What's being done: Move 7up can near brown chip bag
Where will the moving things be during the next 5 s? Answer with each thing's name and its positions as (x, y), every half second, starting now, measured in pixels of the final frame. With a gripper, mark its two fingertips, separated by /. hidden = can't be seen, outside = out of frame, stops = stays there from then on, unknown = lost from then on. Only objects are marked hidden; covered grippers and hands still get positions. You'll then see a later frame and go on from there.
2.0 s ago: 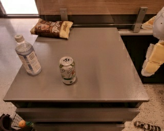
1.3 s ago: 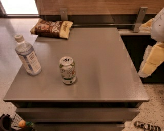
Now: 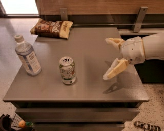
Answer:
white and green 7up can: (68, 71) (68, 71) (68, 71) (68, 71) (68, 71) (68, 71) (67, 71) (67, 70) (68, 66) (70, 60) (72, 53)
robot gripper with yellow fingers: (106, 40)/(105, 78) (96, 39)/(94, 77) (91, 43)/(89, 80) (78, 48)/(76, 84) (68, 52)/(66, 86) (62, 56)/(60, 84) (58, 60)/(57, 77) (58, 60)/(57, 74) (60, 55)/(58, 69) (62, 50)/(61, 62) (66, 43)/(64, 54)

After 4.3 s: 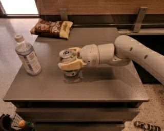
white and green 7up can: (69, 63) (71, 55) (74, 47) (76, 39) (79, 30) (82, 21) (87, 14) (89, 16) (88, 23) (82, 34) (81, 33)
robot gripper with yellow fingers: (61, 52)/(59, 65) (65, 45)/(63, 57) (68, 38)/(67, 48) (72, 30)/(70, 39) (74, 20)/(73, 30) (76, 11)/(75, 20) (82, 6)/(80, 13) (84, 9)/(82, 16) (83, 16)/(81, 23) (77, 27)/(75, 34) (76, 26)/(75, 33)

